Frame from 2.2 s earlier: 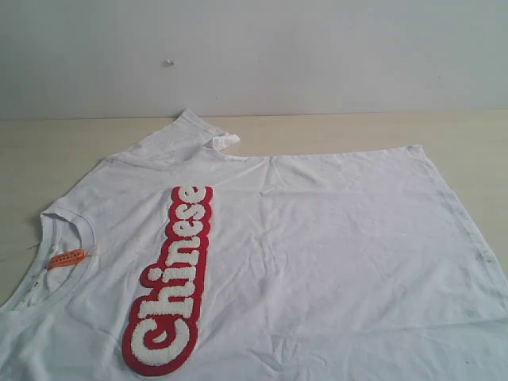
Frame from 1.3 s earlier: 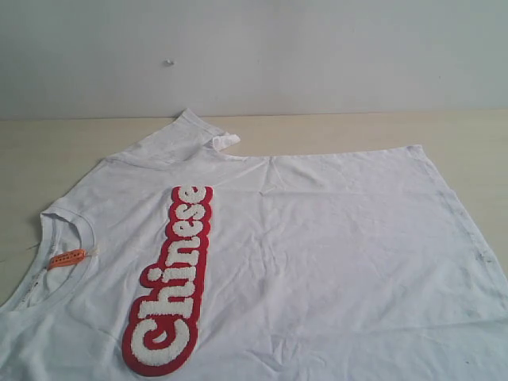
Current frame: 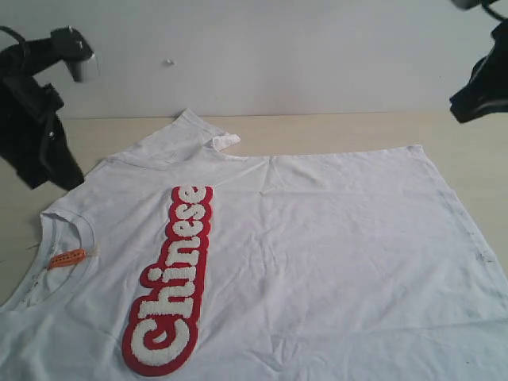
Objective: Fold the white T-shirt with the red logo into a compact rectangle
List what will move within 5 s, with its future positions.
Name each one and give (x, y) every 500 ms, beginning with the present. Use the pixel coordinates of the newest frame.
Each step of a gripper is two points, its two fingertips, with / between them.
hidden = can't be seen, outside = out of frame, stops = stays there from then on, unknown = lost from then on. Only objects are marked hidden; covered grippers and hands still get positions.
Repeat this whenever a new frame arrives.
robot's left gripper: (77, 182)/(77, 183) (29, 225)/(9, 282) (43, 200)/(19, 274) (47, 193)/(25, 268) (57, 215)/(31, 290) (52, 231)/(23, 302) (54, 237)/(23, 303) (55, 233)/(27, 296) (55, 240)/(27, 301) stops
robot's right gripper: (454, 118)/(455, 118) (484, 247)/(487, 194) (477, 216)/(482, 160) (485, 234)/(486, 157) (500, 269)/(477, 192) (494, 260)/(469, 194) (487, 264)/(460, 199) (488, 249)/(462, 186) (487, 264)/(459, 204) (486, 280)/(457, 222) (486, 277)/(458, 221)

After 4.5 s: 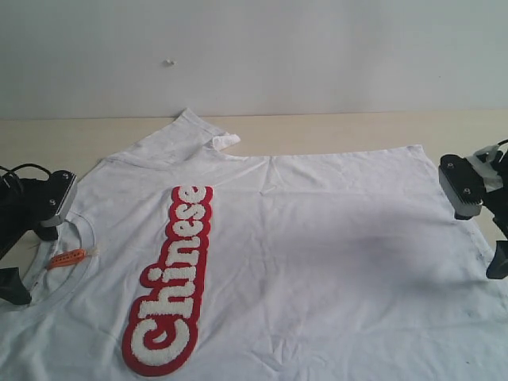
robot's left gripper: (54, 240)/(27, 301) (54, 241)/(26, 303) (52, 243)/(23, 304) (53, 245)/(23, 306) (53, 245)/(23, 306) (53, 245)/(23, 306) (53, 244)/(23, 305) (55, 243)/(25, 304) (51, 251)/(32, 295) (34, 279)/(33, 282) (32, 277)/(31, 280)
robot's right gripper: (486, 280)/(457, 222) (486, 277)/(458, 221) (479, 267)/(455, 211) (487, 274)/(459, 219) (490, 274)/(461, 219) (490, 274)/(461, 219) (490, 275)/(461, 220) (490, 275)/(461, 220) (490, 275)/(461, 220) (489, 274)/(461, 219) (486, 273)/(464, 218)

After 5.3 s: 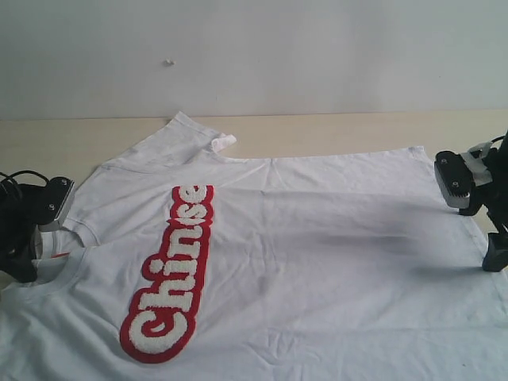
white T-shirt with red logo: (252, 266) (251, 266) (250, 265) (248, 264) (233, 235) (222, 146) (199, 97) (175, 116) (194, 165) (196, 163) (206, 191)
robot's left gripper: (32, 276)/(31, 279) (33, 275)/(31, 278) (35, 274)/(34, 277) (34, 270)/(33, 273) outside outside outside outside outside outside outside
robot's right gripper: (486, 275)/(463, 221) (479, 250)/(478, 246) (477, 249)/(477, 245) (479, 246)/(478, 242) (472, 175)/(472, 171) (500, 79)/(502, 74) outside outside (497, 60)/(502, 55) outside outside

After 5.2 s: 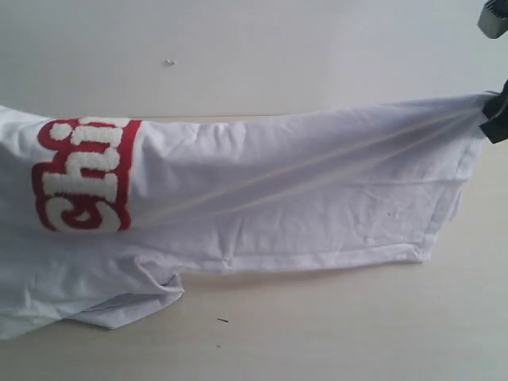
white T-shirt with red logo: (210, 202) (210, 177) (221, 180) (214, 174) (208, 191) (206, 262) (199, 215) (192, 168) (203, 194) (213, 269) (204, 217)
robot's left gripper: outside (41, 97)/(42, 100) outside outside outside outside outside outside outside outside outside
robot's right gripper: (489, 121)/(494, 117) (441, 111)/(445, 107) (440, 111)/(444, 107) (469, 66)/(475, 63) outside (494, 152)/(500, 150) (458, 121)/(464, 118) (442, 119)/(447, 116) (443, 130)/(449, 128) outside (472, 173)/(479, 172)

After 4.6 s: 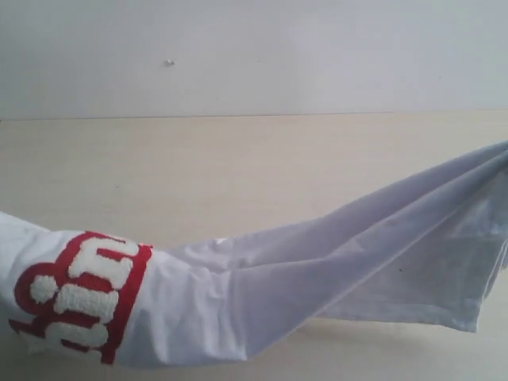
white T-shirt with red logo: (214, 286) (201, 200) (203, 176) (210, 168) (216, 160) (219, 159) (221, 160) (212, 168) (210, 170) stops
robot's left gripper: outside outside (4, 129)/(7, 130) (4, 91)/(38, 103) (7, 113)/(42, 121) (8, 121)/(42, 129) (8, 126)/(42, 135) stops
robot's right gripper: outside (463, 165)/(469, 164) (421, 156)/(425, 155) (424, 120)/(429, 118) (391, 104)/(419, 101) (403, 84)/(430, 87) (403, 70)/(431, 76) (410, 53)/(438, 63) (390, 147)/(391, 147) (389, 149)/(389, 149) (393, 156)/(393, 156)

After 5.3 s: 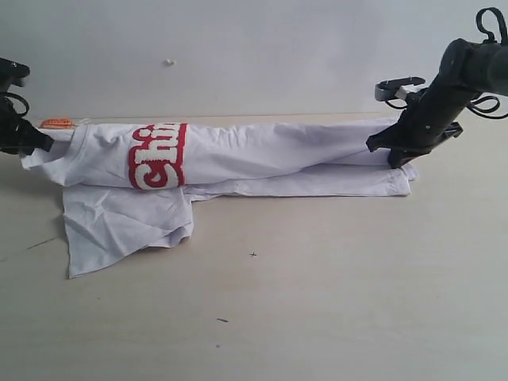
white T-shirt with red logo: (206, 175) (206, 199) (195, 233) (177, 241) (176, 241) (177, 242) (179, 243) stops
robot's left gripper: (16, 145)/(33, 151) (5, 175)/(31, 181) outside outside/(11, 134) outside/(10, 127) outside/(23, 139) outside/(26, 109) outside (28, 148)/(56, 154) (58, 227)/(87, 242) (47, 206)/(82, 219)
robot's right gripper: (395, 167)/(395, 167) (414, 202)/(414, 202) (417, 235)/(418, 235) (415, 206)/(416, 206) (363, 214)/(363, 214) (362, 219)/(362, 219) (367, 220)/(368, 220) stops

